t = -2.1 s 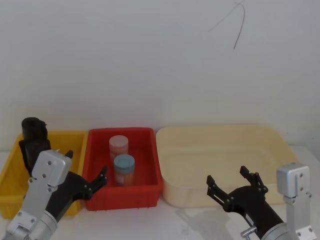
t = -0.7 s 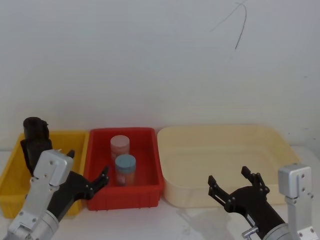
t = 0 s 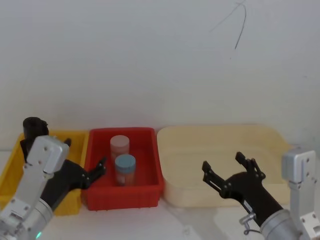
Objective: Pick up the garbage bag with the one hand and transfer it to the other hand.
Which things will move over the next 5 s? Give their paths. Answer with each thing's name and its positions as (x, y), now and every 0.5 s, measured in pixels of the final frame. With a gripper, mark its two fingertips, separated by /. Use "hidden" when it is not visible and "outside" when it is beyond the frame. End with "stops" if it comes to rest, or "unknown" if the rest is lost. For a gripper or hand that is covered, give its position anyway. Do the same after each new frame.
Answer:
robot's left gripper: (77, 141)/(109, 159) (29, 134)/(69, 150) outside/(21, 167) outside/(12, 165) outside/(24, 159) (19, 143)/(50, 155) (31, 144)/(60, 154) (34, 145)/(62, 154) stops
robot's right gripper: (206, 162)/(238, 152) (181, 147)/(214, 136) (145, 146)/(179, 133) (118, 146)/(151, 131) (103, 150)/(134, 134) (98, 153)/(127, 136) (100, 156)/(128, 139) (107, 157)/(134, 140) (110, 162)/(136, 146) (112, 170)/(137, 154) (113, 173)/(137, 157)

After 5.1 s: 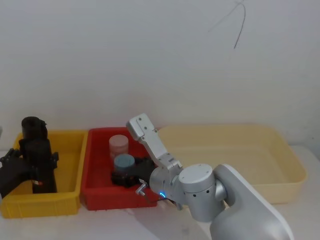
black garbage bag roll: (42, 169) (39, 168) (38, 168) (39, 166) (63, 136) (86, 105) (110, 103) (134, 106) (152, 106) (158, 107) (159, 107)
toothpick jar with blue lid: (125, 171) (125, 171) (125, 171) (125, 171) (144, 136) (162, 102) (200, 95) (229, 103) (223, 151) (203, 156) (198, 155)
robot's left gripper: (35, 145)/(63, 154) (40, 146)/(59, 152) (43, 147)/(56, 152) (44, 145)/(57, 149) (59, 113)/(73, 118) (89, 79)/(102, 85) (113, 82)/(124, 88) (140, 87)/(150, 93) (159, 87)/(168, 94) (164, 88)/(173, 95) (165, 88)/(174, 95)
robot's right gripper: (114, 172)/(136, 158) (116, 171)/(133, 160) (116, 171)/(133, 161) (116, 171)/(133, 160) (120, 144)/(138, 135) (149, 97)/(170, 90) (196, 81)/(217, 77) (222, 98)/(244, 96) (221, 109)/(244, 107) (216, 113)/(247, 110) (210, 117)/(240, 113)

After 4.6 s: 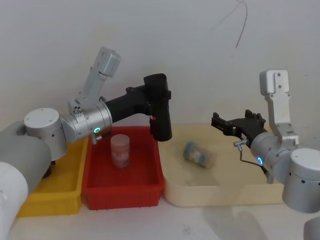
robot's right gripper: (216, 114)/(247, 111) (207, 118)/(237, 113) (185, 126)/(214, 120) (164, 130)/(193, 122) (154, 126)/(183, 116) (149, 123)/(178, 112) (150, 122)/(179, 112) (148, 120)/(176, 111) (148, 118)/(171, 110) (151, 115)/(166, 110) (151, 115)/(166, 110)

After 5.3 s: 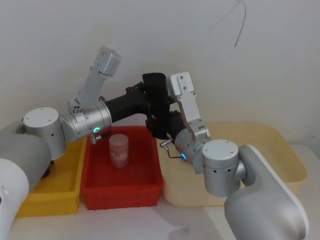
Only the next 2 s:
black garbage bag roll: (158, 106) (177, 95) (202, 93) (208, 111) (210, 131)
toothpick jar with blue lid: hidden (198, 156) (198, 156) (200, 154) (203, 151)
robot's right gripper: (151, 115)/(166, 110) (169, 103)/(184, 99) (197, 100)/(213, 97) (194, 110)/(211, 106) (188, 115)/(216, 107)

